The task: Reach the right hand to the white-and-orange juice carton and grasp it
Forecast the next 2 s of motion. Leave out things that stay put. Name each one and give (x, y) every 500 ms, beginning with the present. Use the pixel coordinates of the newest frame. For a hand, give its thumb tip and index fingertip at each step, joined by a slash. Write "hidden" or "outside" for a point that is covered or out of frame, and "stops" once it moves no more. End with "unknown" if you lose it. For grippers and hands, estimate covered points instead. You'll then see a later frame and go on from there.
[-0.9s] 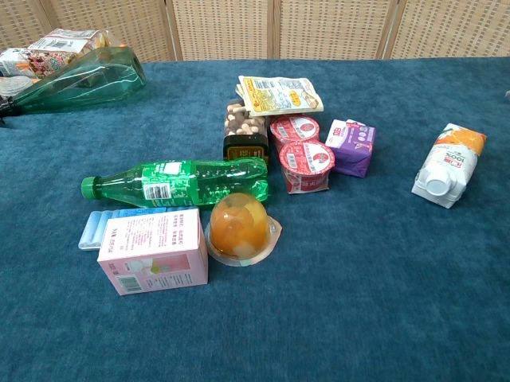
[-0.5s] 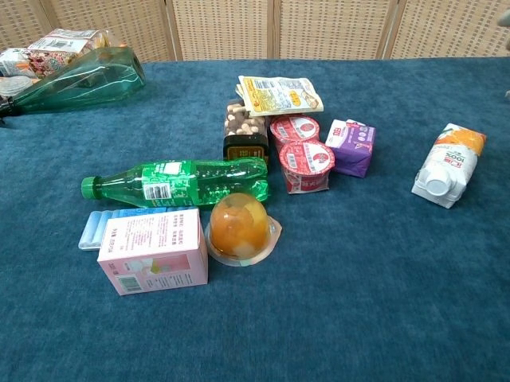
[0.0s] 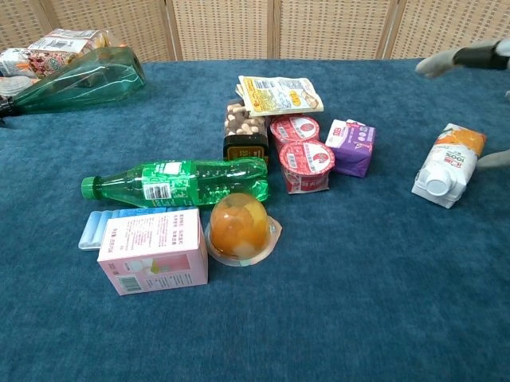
white-and-orange juice carton: (449, 165) (449, 165) (449, 165) (456, 169) (466, 128)
five-fingered robot hand: (477, 165)/(417, 69) (460, 183)/(388, 103) (468, 196)/(393, 127) (465, 201)/(414, 156) (462, 157)/(432, 118)

